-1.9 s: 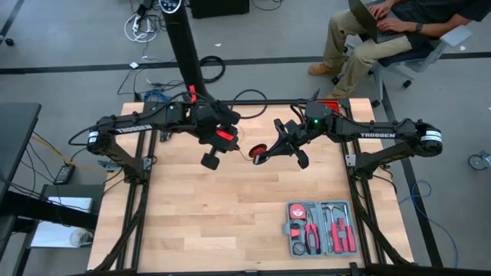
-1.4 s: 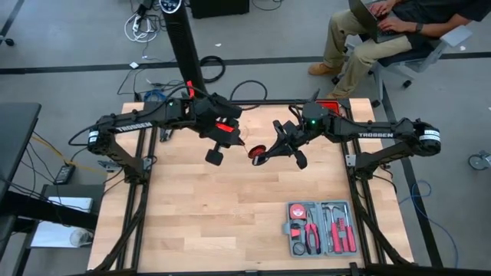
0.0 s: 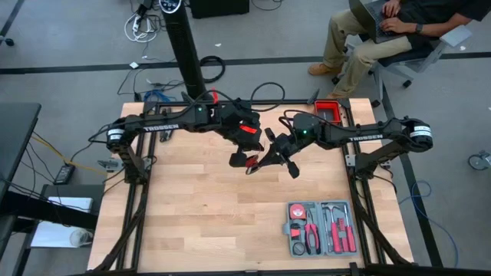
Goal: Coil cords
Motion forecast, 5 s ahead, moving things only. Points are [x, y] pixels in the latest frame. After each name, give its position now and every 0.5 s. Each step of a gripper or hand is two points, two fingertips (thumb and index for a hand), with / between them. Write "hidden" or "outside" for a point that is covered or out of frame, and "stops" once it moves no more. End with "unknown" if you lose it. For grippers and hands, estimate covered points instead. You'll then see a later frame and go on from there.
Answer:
robot's left gripper: [263, 150]/[263, 150] [263, 153]/[263, 153] [261, 163]/[261, 163] [258, 168]/[258, 168] [258, 169]/[258, 169] [259, 168]/[259, 168] [261, 162]/[261, 162] [258, 163]/[258, 163] [253, 157]/[253, 157] [247, 156]/[245, 160] [237, 157]/[235, 162]

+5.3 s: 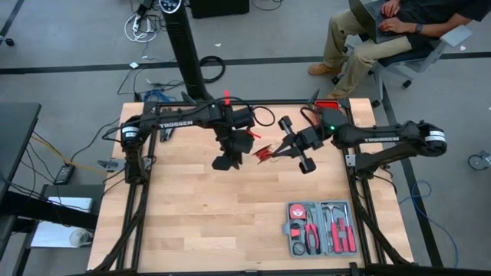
red wire spool: [264, 154] [280, 151] [283, 146] [283, 146] [283, 145] [283, 144] [283, 141] [281, 133] [280, 126] stops
robot's left gripper: [239, 164]/[237, 169] [264, 161]/[261, 167] [276, 149]/[275, 155] [275, 139]/[275, 145] [277, 137]/[277, 143] [278, 140]/[278, 140] [275, 135]/[275, 135] [272, 123]/[272, 123] stops
robot's right gripper: [271, 155]/[271, 155] [290, 152]/[290, 152] [290, 149]/[290, 149] [290, 148]/[290, 148] [290, 146]/[289, 146] [288, 148]/[288, 146] [295, 142]/[295, 136] [292, 140]/[293, 136] [288, 145]/[290, 141] [284, 144]/[285, 142] [284, 145]/[285, 140]

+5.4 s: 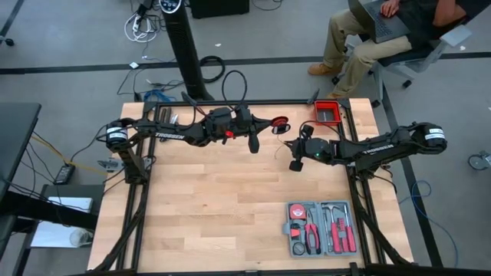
red wire spool: [280, 125] [278, 118] [272, 110] [270, 114] [271, 117] [274, 118] [277, 120] stops
hand on the left: [386, 15]/[381, 12] [386, 15]/[381, 12] [378, 14]/[371, 11] stops
hand on the right: outside [400, 5]/[394, 6] [387, 18]/[380, 21] stops
robot's left gripper: [272, 122]/[272, 122] [270, 116]/[270, 116] [264, 107]/[264, 107] [262, 112]/[262, 112] [265, 118]/[265, 118] [269, 119]/[269, 119] stops
robot's right gripper: [285, 143]/[285, 142] [281, 135]/[281, 135] [266, 138]/[266, 138] [269, 126]/[269, 126] [294, 116]/[294, 116] [281, 130]/[281, 128] [284, 143]/[285, 140] [290, 143]/[290, 140] [292, 144]/[293, 140] [292, 142]/[293, 138] [292, 140]/[292, 136]

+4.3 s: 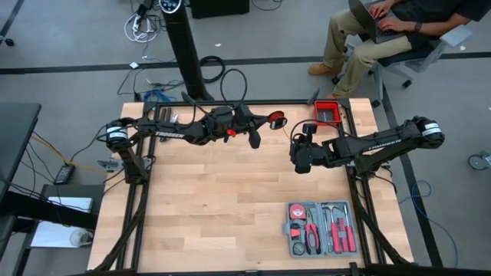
robot's right gripper: [292, 144]/[293, 140] [292, 140]/[293, 136] [292, 138]/[292, 138] [280, 140]/[280, 140] [271, 134]/[271, 134] [267, 123]/[267, 123] [286, 119]/[286, 119] [282, 125]/[282, 125] [288, 123]/[288, 123] [281, 129]/[282, 129] [280, 134]/[281, 130]

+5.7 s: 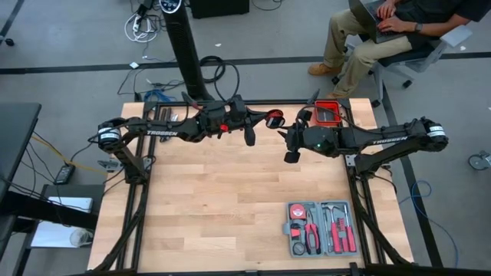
red wire spool: [275, 119] [275, 124] [274, 128] [273, 129] [274, 128] [274, 127] [275, 126] [275, 126] [274, 124] [272, 126] [272, 128]
robot's left gripper: [268, 116]/[268, 116] [268, 116]/[268, 116] [267, 124]/[267, 124] [266, 125]/[266, 125] [266, 124]/[266, 124] [266, 124]/[266, 124] [267, 123]/[267, 123] [267, 123]/[267, 123] [267, 121]/[267, 121] [266, 122]/[266, 122] [264, 125]/[264, 125]
robot's right gripper: [278, 131]/[279, 127] [278, 131]/[279, 128] [282, 136]/[283, 134] [289, 140]/[290, 137] [291, 138]/[292, 135] [290, 149]/[291, 145] [287, 151]/[288, 147] [285, 148]/[285, 148] [269, 146]/[269, 146] [263, 143]/[263, 143] [279, 127]/[279, 127]

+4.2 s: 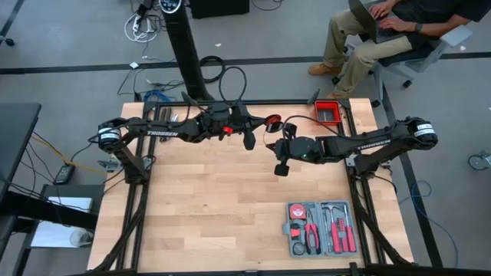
red wire spool: [274, 123] [272, 127] [272, 129] [275, 124] [274, 127] [272, 136] [270, 140] [270, 141] [269, 142] [266, 147] [265, 150]
robot's left gripper: [266, 121]/[266, 121] [264, 123]/[264, 123] [265, 126]/[265, 126] [268, 121]/[268, 121] [268, 121]/[268, 121] [267, 135]/[267, 135] [261, 141]/[261, 141] [262, 140]/[262, 140] [262, 141]/[262, 141] [258, 146]/[258, 146] [258, 150]/[258, 150]
robot's right gripper: [267, 146]/[267, 146] [264, 137]/[264, 137] [291, 125]/[291, 125] [282, 133]/[282, 133] [271, 133]/[271, 133] [270, 146]/[270, 146] [269, 154]/[270, 153] [268, 157]/[269, 153] [264, 155]/[265, 151] [266, 165]/[266, 161] [272, 153]/[273, 149]

